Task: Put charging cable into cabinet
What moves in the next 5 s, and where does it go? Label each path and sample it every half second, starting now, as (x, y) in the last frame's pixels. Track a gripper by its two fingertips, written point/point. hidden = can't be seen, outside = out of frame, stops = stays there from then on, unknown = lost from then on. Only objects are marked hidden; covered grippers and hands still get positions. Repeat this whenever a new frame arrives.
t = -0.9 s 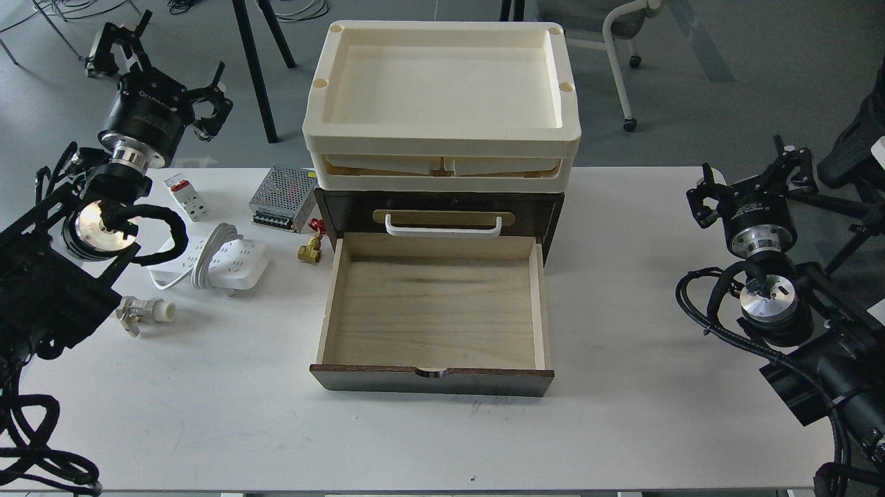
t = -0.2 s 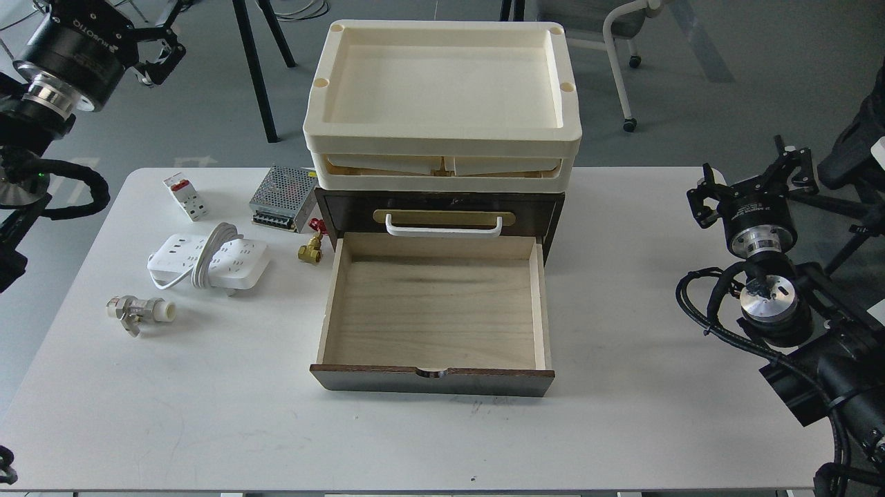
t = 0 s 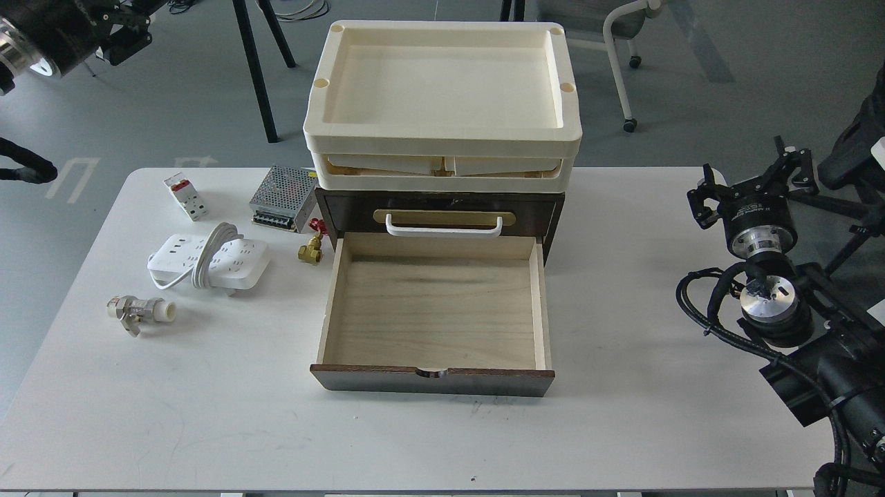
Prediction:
white power strip with coiled cable: (209, 260) (209, 260) (209, 260) (209, 260) (216, 264) (170, 184) (159, 59) (351, 144) (501, 295) (455, 320) (434, 295)
robot's left gripper: outside (181, 70)/(135, 86) (223, 201)/(176, 190) (235, 241)/(202, 233) (224, 247)/(223, 247) (186, 180)/(185, 179) (110, 4)/(109, 4) (408, 40)/(408, 40) (521, 294)/(521, 293) (476, 300)/(475, 298) (454, 284)/(451, 280)

